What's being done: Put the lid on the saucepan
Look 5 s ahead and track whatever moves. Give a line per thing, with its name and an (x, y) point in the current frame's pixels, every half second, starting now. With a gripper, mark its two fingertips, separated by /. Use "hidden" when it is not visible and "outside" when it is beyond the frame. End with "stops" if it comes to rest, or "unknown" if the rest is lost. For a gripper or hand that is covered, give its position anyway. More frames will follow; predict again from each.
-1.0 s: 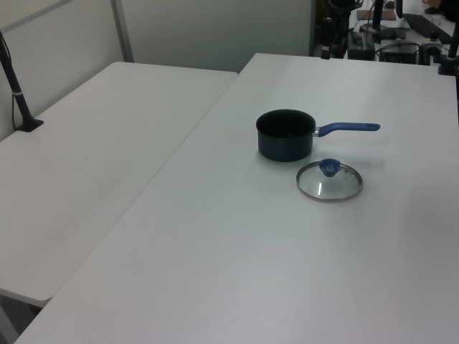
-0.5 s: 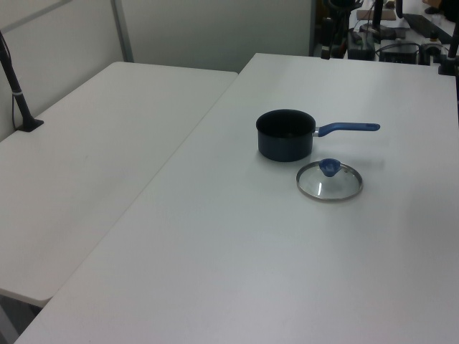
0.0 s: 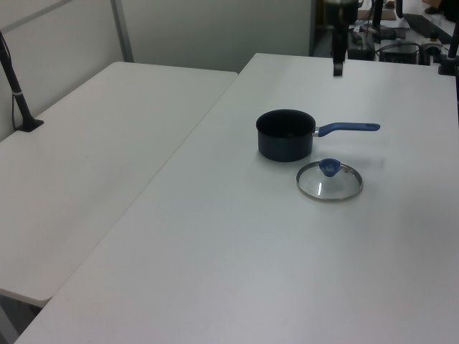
glass lid with blue knob: (330, 180) (330, 180) (330, 180) (330, 182) (328, 178) (327, 176) (326, 175) (326, 173) (321, 161) (298, 113) (289, 117)
gripper: (338, 62)/(337, 77) (338, 126)/(345, 143) (330, 156)/(338, 174) (328, 164)/(334, 177) (328, 164)/(334, 176) (323, 147)/(332, 167) (322, 151)/(330, 172) (324, 158)/(328, 173) (320, 141)/(322, 156) (300, 91)/(298, 104) (291, 104)/(287, 116)

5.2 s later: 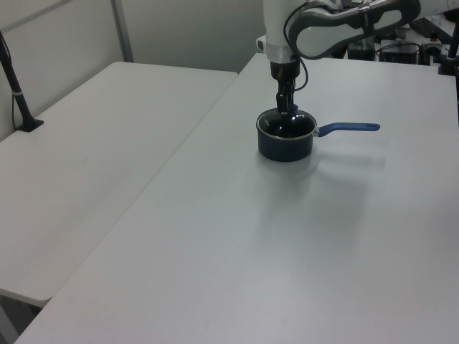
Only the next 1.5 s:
gripper: (290, 107)/(286, 119) (290, 100)/(285, 118) (294, 72)/(283, 90) (328, 52)/(313, 67)

